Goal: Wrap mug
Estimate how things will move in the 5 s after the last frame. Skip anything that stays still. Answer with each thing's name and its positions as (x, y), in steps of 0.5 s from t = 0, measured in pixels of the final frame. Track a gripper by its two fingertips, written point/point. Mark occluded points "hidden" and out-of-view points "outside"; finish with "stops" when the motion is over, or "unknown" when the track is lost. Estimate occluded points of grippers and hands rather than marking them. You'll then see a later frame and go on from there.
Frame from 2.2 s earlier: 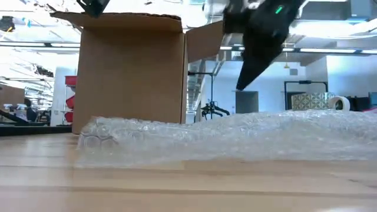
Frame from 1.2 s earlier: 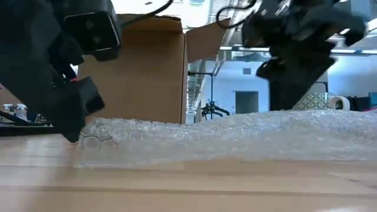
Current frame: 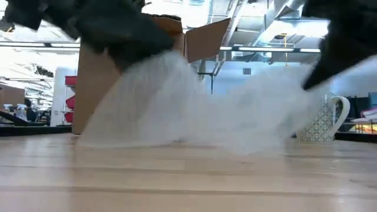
clear bubble wrap sheet: (203, 109) (203, 82) (227, 106) (195, 123) (210, 111) (209, 102) (200, 101) (201, 103) (196, 102) stops
left gripper: (165, 59)/(173, 48) (144, 24)/(147, 16) (140, 31)/(141, 26) (136, 31)/(137, 27) (129, 37)/(131, 34) (130, 29)/(132, 25) (161, 18)/(163, 14) (214, 37)/(213, 32) (225, 68)/(222, 64) (209, 82)/(211, 78) (209, 82)/(211, 78)
right gripper: (307, 91)/(303, 87) (267, 86)/(265, 81) (288, 87)/(284, 84) (292, 115)/(288, 110) (295, 77)/(290, 72) (273, 53)/(268, 49) (249, 53)/(244, 48) (247, 55)/(242, 49) (262, 58)/(257, 52) (302, 66)/(296, 61) (286, 110)/(283, 92)

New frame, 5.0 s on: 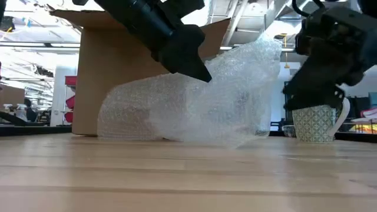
clear bubble wrap sheet: (196, 100) (196, 100) (194, 95) (230, 102) (264, 117) (270, 114) (268, 102) (265, 91) (280, 92) (304, 105) (295, 88)
left gripper: (209, 82)/(211, 78) (210, 80)/(213, 76) (210, 75)/(213, 71) (204, 31)/(214, 20) (203, 85)/(213, 77) (204, 119)/(212, 113) (207, 116)/(213, 111) (209, 113)/(213, 109) (208, 115)/(213, 112) stops
right gripper: (286, 110)/(283, 92) (267, 120)/(259, 107) (254, 109)/(249, 102) outside outside outside outside outside outside outside outside

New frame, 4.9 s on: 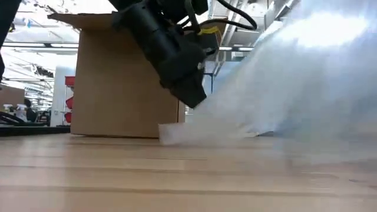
clear bubble wrap sheet: (306, 91) (275, 80) (286, 75) (310, 92) (318, 110) (307, 127) (309, 127) (307, 125) (310, 128) (312, 130) (306, 126)
brown cardboard box: (131, 78) (130, 76) (124, 75) stops
left gripper: (205, 117)/(210, 112) (211, 111)/(216, 108) (218, 100)/(223, 95) (228, 112)/(234, 105) (230, 145)/(232, 142) (224, 144)/(226, 141) (222, 143)/(224, 141) (222, 143)/(224, 141) (222, 144)/(224, 141) (221, 145)/(224, 141) (221, 142)/(224, 138)

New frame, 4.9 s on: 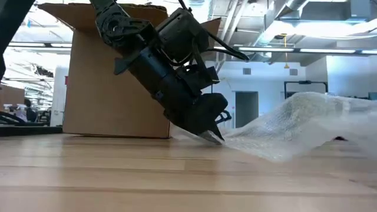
clear bubble wrap sheet: (309, 127) (295, 125) (291, 137) (290, 148) (295, 150) (300, 153) (297, 153) (297, 153) (330, 151) (330, 151) (333, 137)
green patterned mug: (317, 118) (317, 118) (317, 118) (317, 118) (317, 118) (317, 118) (316, 102) (340, 107) hidden (376, 77) (375, 82)
left gripper: (221, 145)/(224, 141) (218, 129)/(223, 126) (213, 124)/(217, 121) (209, 121)/(213, 117) (208, 125)/(212, 121) (206, 128)/(211, 125) (202, 131)/(213, 126) (207, 114)/(218, 110) (176, 100)/(185, 95) (233, 147)/(237, 143) (250, 108)/(266, 100)
right gripper: outside outside outside outside outside (318, 106)/(315, 102) (316, 92)/(314, 88) (354, 92)/(348, 87) outside outside outside

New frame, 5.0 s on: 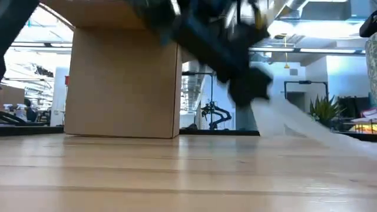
clear bubble wrap sheet: (333, 137) (326, 141) (323, 158) (321, 160) (321, 160) (321, 160) (321, 160) (321, 160) (321, 160) (321, 160) (319, 153)
green patterned mug: (375, 82) (372, 88) (370, 89) (358, 89) (339, 108) (341, 102) (350, 105) stops
left gripper: (250, 108)/(266, 100) (232, 112)/(249, 106) (219, 126)/(233, 117) (215, 99)/(230, 95) (186, 88)/(189, 85) (177, 89)/(181, 86) (174, 90)/(178, 87) (174, 90)/(178, 87) (173, 90)/(178, 87) (174, 90)/(178, 87) (176, 86)/(180, 83)
right gripper: outside outside outside outside (351, 97)/(345, 91) (355, 90)/(350, 84) (371, 92)/(363, 86) outside outside (270, 118)/(264, 115) (276, 117)/(266, 115)

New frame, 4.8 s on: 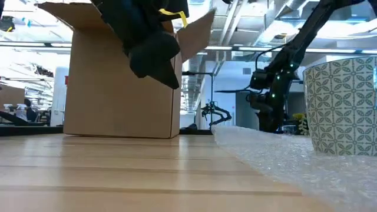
clear bubble wrap sheet: (321, 160) (316, 143) (311, 126) (306, 111) (306, 106) (306, 101) (309, 110) (307, 100) (311, 121) (311, 125) (309, 123)
left gripper: (175, 90)/(179, 87) (177, 81)/(181, 78) (180, 72)/(184, 68) (182, 62)/(186, 58) (183, 45)/(187, 42) (185, 29)/(188, 25) (186, 28)/(189, 24) (189, 45)/(193, 41) (189, 49)/(193, 45) stops
right gripper: (272, 134)/(262, 132) (281, 91)/(272, 89) (290, 48)/(281, 45) (297, 14)/(289, 11) outside outside outside outside outside outside outside

